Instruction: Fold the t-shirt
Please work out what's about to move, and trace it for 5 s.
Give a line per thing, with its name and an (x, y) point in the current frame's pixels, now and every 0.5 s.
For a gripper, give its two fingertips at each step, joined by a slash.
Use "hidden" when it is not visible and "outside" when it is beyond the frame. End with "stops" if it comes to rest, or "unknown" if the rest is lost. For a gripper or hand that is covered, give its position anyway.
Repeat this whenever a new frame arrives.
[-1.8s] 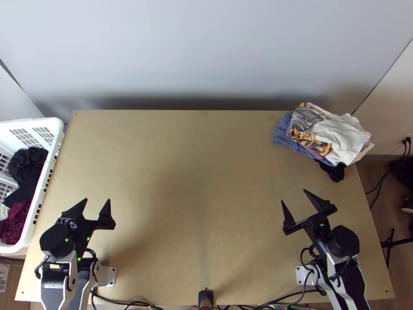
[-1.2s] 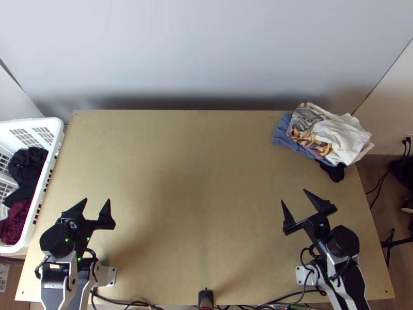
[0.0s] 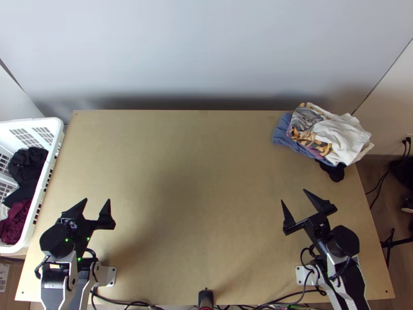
robot's left gripper: (88, 199)/(112, 201) (88, 200)/(112, 201) (79, 199)/(104, 198) (58, 177)/(84, 172) (32, 178)/(57, 165) (5, 174)/(28, 159) outside outside/(11, 169) (10, 191)/(27, 180) (21, 189)/(37, 178) (33, 190)/(43, 182)
robot's right gripper: (279, 201)/(303, 189) (271, 207)/(292, 192) (273, 204)/(296, 190) (285, 186)/(312, 174) (285, 171)/(312, 161) (297, 146)/(326, 144) (299, 153)/(328, 153) (297, 166)/(324, 163) (297, 175)/(323, 172) (296, 184)/(322, 182) (296, 187)/(321, 185)

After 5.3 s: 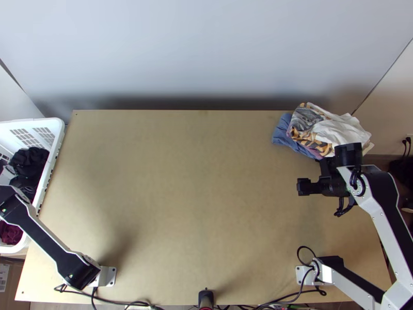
black t-shirt: (21, 192) (21, 178) (21, 153) (21, 139) (59, 130) (133, 148) (170, 189) (166, 204) (164, 213) stops
robot's left gripper: (42, 184)/(42, 184) (24, 161)/(24, 161) outside outside outside (115, 115)/(115, 115) (171, 179)/(171, 179) (175, 219)/(177, 222) (155, 213)/(166, 233) (117, 183)/(135, 196) (86, 180)/(108, 184)
robot's right gripper: (296, 187)/(321, 186) (294, 186)/(319, 185) (295, 183)/(320, 182) (300, 187)/(326, 186) (305, 197)/(331, 197) (309, 198)/(336, 199) (312, 196)/(339, 198) (313, 194)/(339, 197) (307, 190)/(332, 191) (277, 179)/(300, 172) (225, 195)/(242, 179)

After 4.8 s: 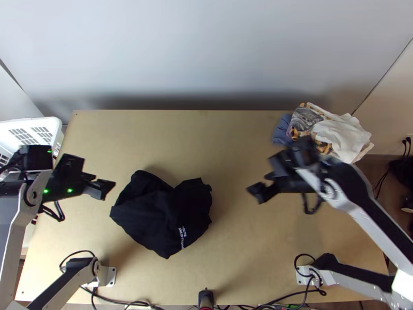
black t-shirt: (164, 213) (164, 213) (164, 213) (166, 209) (188, 190) (215, 173) (226, 196) (228, 207) stops
robot's left gripper: (96, 178)/(117, 186) (80, 189)/(102, 190) (80, 203)/(102, 202) (81, 207)/(103, 207) (85, 200)/(106, 200) (93, 193)/(114, 195) (106, 186)/(126, 190) (133, 179)/(150, 186) (159, 180)/(175, 187) (167, 182)/(174, 186) (169, 180)/(169, 180)
robot's right gripper: (244, 191)/(263, 177) (203, 195)/(219, 178) (184, 206)/(195, 192) (190, 197)/(190, 196) (220, 160)/(220, 160) (255, 134)/(255, 134) (279, 176)/(279, 176) (278, 194)/(299, 173) (282, 186)/(306, 167) (282, 187)/(306, 168) (264, 173)/(286, 156)

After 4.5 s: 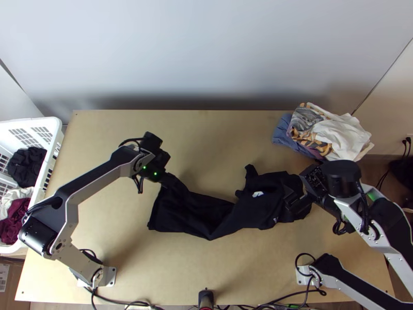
black t-shirt: (230, 207) (229, 206) (229, 206) (229, 206) (230, 204) (225, 186) (219, 147) (216, 155) (221, 194) (211, 197) (207, 197)
robot's left gripper: (167, 182)/(174, 186) (169, 180)/(169, 180) (160, 182)/(160, 182) (155, 177)/(155, 177) (151, 174)/(151, 174) (127, 157)/(127, 157) (73, 125)/(73, 125) (27, 134)/(27, 134) (7, 150)/(7, 150) outside (32, 157)/(32, 157)
robot's right gripper: (282, 187)/(306, 168) (264, 173)/(286, 156) (242, 173)/(260, 158) (258, 187)/(266, 181) (270, 167)/(270, 167) (281, 135)/(281, 135) (329, 93)/(329, 93) (394, 99)/(395, 99) outside (388, 154)/(389, 154) (348, 153)/(349, 153)

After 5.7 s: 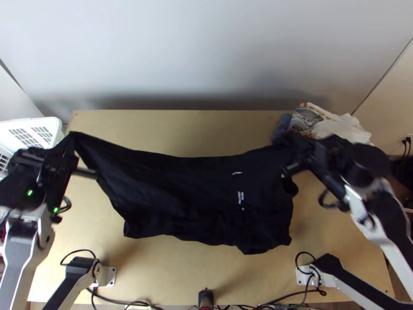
black t-shirt: (196, 193) (196, 184) (197, 176) (199, 177) (200, 180) (200, 179) (199, 178) (200, 179) (200, 181) (202, 184) (204, 188)
robot's left gripper: (75, 133)/(75, 133) (88, 116)/(88, 116) (96, 114)/(96, 114) (111, 117)/(111, 117) (122, 121)/(122, 121) (123, 121)/(123, 121) (114, 118)/(114, 118) (117, 124)/(117, 124) (109, 130)/(109, 130) (109, 138)/(109, 138) (114, 151)/(114, 151)
robot's right gripper: (290, 133)/(291, 133) (275, 113)/(275, 113) (270, 108)/(270, 108) (263, 108)/(263, 108) (258, 114)/(258, 114) (257, 118)/(257, 118) (262, 115)/(262, 115) (264, 118)/(264, 118) (267, 120)/(267, 120) (271, 126)/(271, 126) (270, 141)/(271, 141)

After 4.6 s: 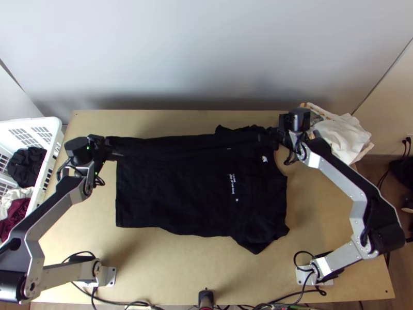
robot's left gripper: (110, 140)/(110, 140) (115, 154)/(115, 154) (118, 169)/(118, 169) (110, 163)/(124, 166) (107, 159)/(122, 161) (109, 157)/(123, 159) (110, 157)/(125, 159) (109, 160)/(124, 162) (106, 169)/(126, 173) (107, 174)/(127, 178) (117, 175)/(132, 178)
robot's right gripper: (271, 128)/(271, 128) (270, 145)/(270, 145) (269, 163)/(269, 163) (256, 150)/(272, 146) (245, 139)/(261, 135) (252, 130)/(253, 130) (256, 112)/(256, 112) (256, 110)/(256, 109) (254, 113)/(255, 113) (253, 115)/(253, 115) (252, 116)/(252, 116)

